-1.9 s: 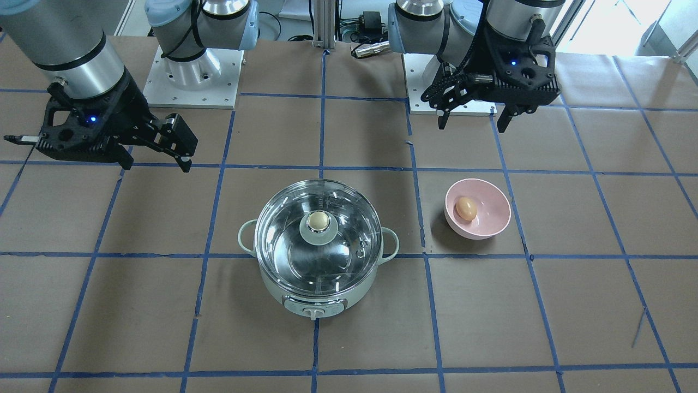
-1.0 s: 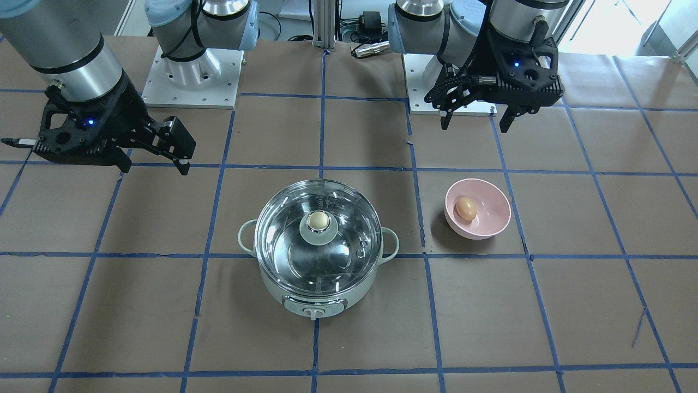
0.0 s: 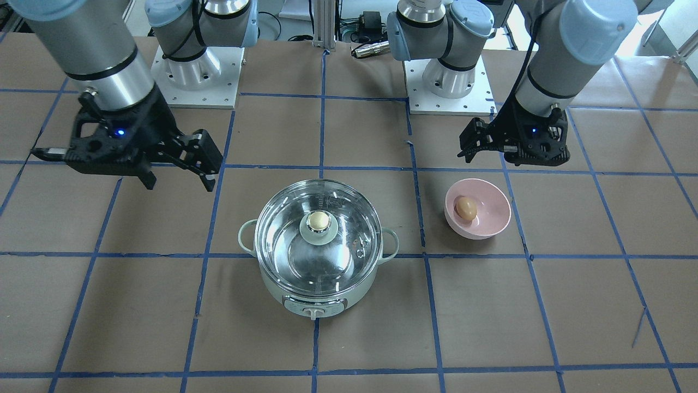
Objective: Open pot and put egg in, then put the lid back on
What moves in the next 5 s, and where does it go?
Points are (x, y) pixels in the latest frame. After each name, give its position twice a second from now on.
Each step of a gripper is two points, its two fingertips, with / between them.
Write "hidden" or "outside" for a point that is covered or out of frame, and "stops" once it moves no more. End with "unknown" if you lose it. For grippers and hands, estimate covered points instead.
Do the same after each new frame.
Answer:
glass pot lid with knob: (318, 237) (318, 237) (318, 237) (318, 237) (318, 237) (310, 237) (265, 231) (229, 227) (197, 224) (172, 222) (172, 222)
robot's left gripper: (508, 175)/(468, 173) (501, 198)/(464, 198) (494, 203)/(459, 205) (492, 205)/(457, 207) (492, 208)/(458, 210) (493, 210)/(458, 212) (494, 212)/(459, 213) (495, 211)/(460, 213) (490, 206)/(456, 207) (488, 206)/(454, 207) (484, 207)/(456, 208)
robot's right gripper: (251, 197)/(197, 194) (327, 212)/(275, 206) (349, 228)/(300, 222) (346, 230)/(301, 226) (339, 230)/(305, 227) (325, 230)/(299, 227) (293, 223)/(265, 219) (219, 216)/(190, 211) (184, 212)/(154, 207) stops

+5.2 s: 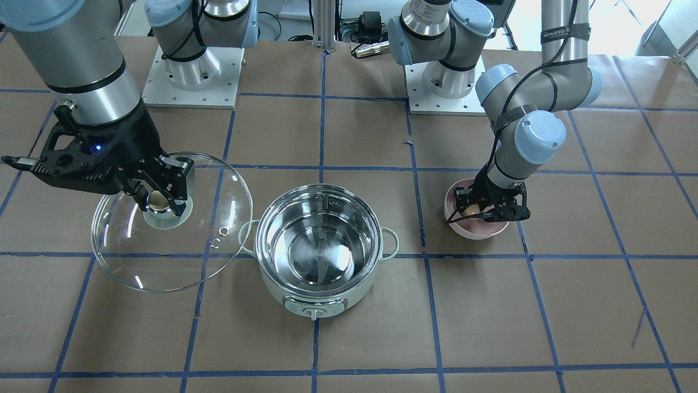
glass pot lid with knob: (172, 222) (172, 222) (172, 222) (172, 222) (170, 222) (168, 223) (191, 221) (219, 219) (248, 218) (292, 226) (313, 232)
brown egg: (471, 207) (471, 207) (472, 207) (473, 206) (407, 224) (340, 242) (326, 248) (326, 251) stops
robot's left gripper: (479, 207)/(459, 209) (477, 208)/(460, 209) (482, 209)/(464, 210) (480, 205)/(461, 207) (413, 214)/(391, 213) (345, 237)/(323, 232) (350, 240)/(311, 230) (420, 192)/(372, 180) (488, 136)/(435, 129) (499, 137)/(445, 133) (500, 135)/(446, 132)
robot's right gripper: (180, 212)/(150, 207) (181, 211)/(150, 207) (181, 211)/(151, 208) (181, 211)/(151, 208) (182, 211)/(151, 208) (177, 212)/(146, 209) (175, 211)/(145, 208) (189, 208)/(159, 204) (247, 205)/(219, 201) (310, 217)/(284, 214) (335, 226)/(310, 223)

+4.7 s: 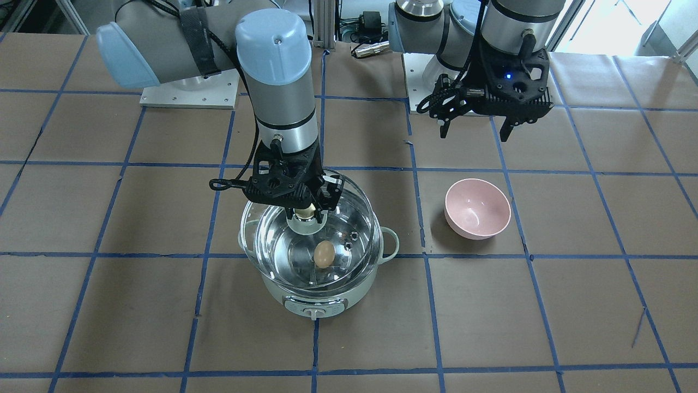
glass pot lid with knob: (308, 229) (316, 234) stops
robot's right gripper: (320, 220)/(294, 216) (338, 228)/(313, 225) (337, 231)/(312, 228) (336, 230)/(311, 228) (335, 230)/(310, 228) (335, 230)/(309, 229) (334, 230)/(308, 228) (337, 230)/(305, 228) (325, 233)/(289, 231) (231, 225)/(179, 220) (189, 204)/(133, 196)

